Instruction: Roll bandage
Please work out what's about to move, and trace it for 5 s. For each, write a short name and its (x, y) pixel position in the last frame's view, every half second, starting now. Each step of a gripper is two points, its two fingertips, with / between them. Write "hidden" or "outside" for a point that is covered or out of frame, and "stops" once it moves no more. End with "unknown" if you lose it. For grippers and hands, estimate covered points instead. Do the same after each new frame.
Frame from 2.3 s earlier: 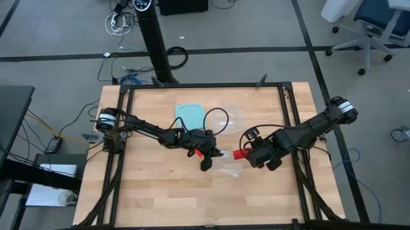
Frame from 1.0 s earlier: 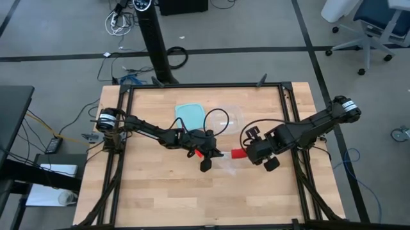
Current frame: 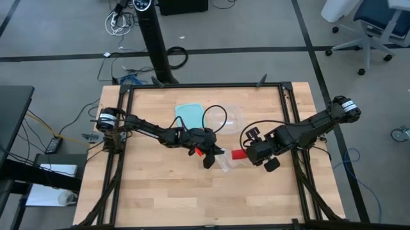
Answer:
red bandage roll: (240, 154) (240, 155) (241, 150) (238, 154) (235, 151) (233, 151) (234, 147) (231, 147) (234, 143) (238, 138) (241, 136)
clear plastic bag: (229, 160) (229, 160) (224, 157) (223, 156) (223, 158) (224, 157) (224, 152) (224, 151) (228, 144) (233, 137) (236, 137)
robot's left gripper: (224, 153)/(224, 153) (224, 153)/(224, 153) (225, 152)/(225, 152) (225, 150)/(225, 150) (225, 152)/(225, 152) (226, 150)/(226, 150) (228, 148)/(228, 148) (228, 146)/(228, 146) (231, 140)/(231, 140) (237, 130)/(237, 130) (237, 132)/(237, 132)
robot's right gripper: (255, 153)/(252, 149) (254, 153)/(251, 149) (256, 147)/(254, 143) (252, 151)/(249, 148) (250, 146)/(247, 142) (248, 152)/(245, 148) (249, 150)/(247, 147) (246, 150)/(244, 146) (251, 142)/(249, 139) (251, 132)/(249, 129) (254, 132)/(251, 129)

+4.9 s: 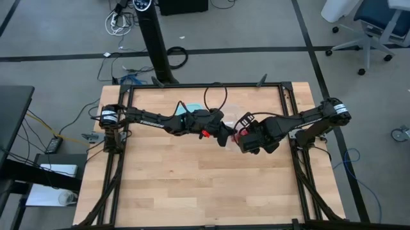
red bandage roll: (241, 136) (242, 136) (244, 137) (246, 137) (249, 137) (248, 139) (246, 141) (243, 143) (245, 143) (249, 141) (247, 139)
clear plastic bag: (236, 137) (238, 136) (241, 136) (243, 136) (245, 137) (245, 138) (242, 139) (240, 141) (242, 141) (245, 139) (243, 137)
robot's left gripper: (237, 131)/(237, 131) (239, 133)/(239, 133) (240, 132)/(240, 132) (241, 132)/(241, 132) (241, 134)/(241, 134) (241, 136)/(241, 136) (241, 138)/(241, 138) (238, 141)/(238, 141) (238, 141)/(238, 141) (240, 138)/(240, 138) (238, 137)/(238, 137)
robot's right gripper: (255, 132)/(251, 129) (253, 132)/(249, 128) (256, 133)/(248, 127) (253, 127)/(244, 123) (263, 135)/(262, 125) (264, 137)/(264, 127) (262, 138)/(261, 131) (267, 140)/(267, 140) (260, 145)/(259, 135) (259, 142)/(258, 135) (266, 139)/(266, 139)

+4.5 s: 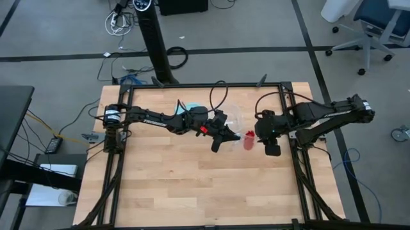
red bandage roll: (249, 141) (247, 139) (246, 137) (247, 138) (249, 139) (249, 141) (248, 144) (241, 146) (242, 142) (243, 142) (244, 139)
clear plastic bag: (245, 139) (243, 137) (243, 136) (244, 136) (246, 138) (246, 140) (246, 142) (239, 145) (239, 142) stops
robot's right gripper: (259, 142)/(258, 135) (266, 139)/(266, 139) (262, 139)/(262, 134) (258, 136)/(258, 135) (262, 138)/(261, 137) (262, 139)/(262, 139) (262, 140)/(262, 140) (263, 137)/(263, 135) (238, 137)/(237, 131) (235, 139)/(234, 134) (237, 141)/(236, 136)

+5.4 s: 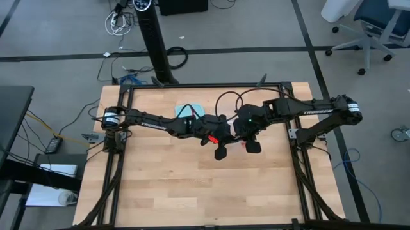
red bandage roll: (245, 139) (245, 141) (244, 143) (242, 144) (238, 142) (238, 141) (238, 141) (234, 139) stops
clear plastic bag: (242, 139) (242, 141) (242, 141) (241, 141) (238, 139) (237, 138) (237, 137) (234, 135) stops
robot's left gripper: (238, 141)/(238, 141) (238, 139)/(238, 139) (237, 137)/(237, 137) (236, 136)/(236, 136) (233, 132)/(233, 132) (231, 131)/(231, 131) (231, 131)/(231, 131) (230, 131)/(230, 131) (230, 131)/(230, 131) (230, 131)/(230, 131) (229, 128)/(230, 133)
robot's right gripper: (237, 140)/(236, 137) (239, 139)/(239, 139) (245, 139)/(245, 138) (248, 139)/(248, 138) (251, 139)/(251, 138) (255, 139)/(255, 138) (258, 139)/(258, 138) (258, 137)/(258, 132) (241, 137)/(240, 129) (240, 135)/(240, 134) (241, 132)/(241, 132)

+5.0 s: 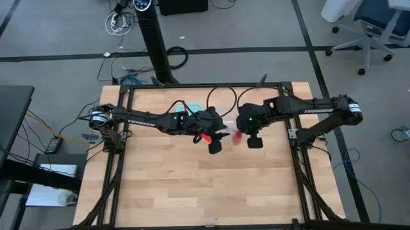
red bandage roll: (237, 137) (237, 132) (229, 119) (225, 121) (224, 119) (227, 119) (229, 118) (229, 116) (229, 118) (227, 123) (225, 127)
clear plastic bag: (235, 134) (235, 129) (227, 117) (223, 117) (222, 115) (225, 117) (226, 116) (226, 115) (225, 116) (223, 120) (222, 124)
robot's left gripper: (229, 128)/(230, 133) (228, 131)/(229, 139) (223, 139)/(225, 147) (214, 131)/(217, 138) (214, 130)/(217, 137) (212, 126)/(215, 133) stops
robot's right gripper: (241, 132)/(241, 132) (238, 123)/(238, 123) (235, 113)/(235, 113) (230, 113)/(230, 113) (230, 111)/(230, 111) (232, 109)/(232, 109) (233, 115)/(233, 114) (238, 108)/(239, 103) (233, 110)/(234, 104) (232, 124)/(231, 118) (231, 121)/(231, 117)

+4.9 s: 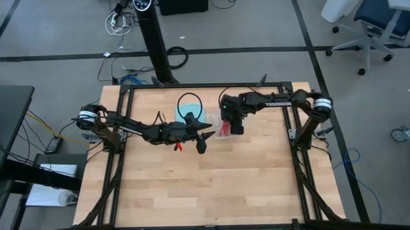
robot's left gripper: (212, 125)/(215, 132) (214, 122)/(217, 129) (215, 125)/(218, 132) (214, 129)/(217, 135) (214, 126)/(217, 131) (212, 132)/(215, 138) (194, 132)/(197, 138) (182, 127)/(186, 132) stops
robot's right gripper: (232, 123)/(232, 118) (231, 113)/(232, 108) (229, 116)/(229, 111) (220, 118)/(220, 114) (213, 110)/(213, 105) (222, 129)/(222, 124) (224, 135)/(224, 131) (231, 121)/(232, 117) (229, 124)/(230, 120) (228, 134)/(228, 130) (230, 124)/(231, 121)

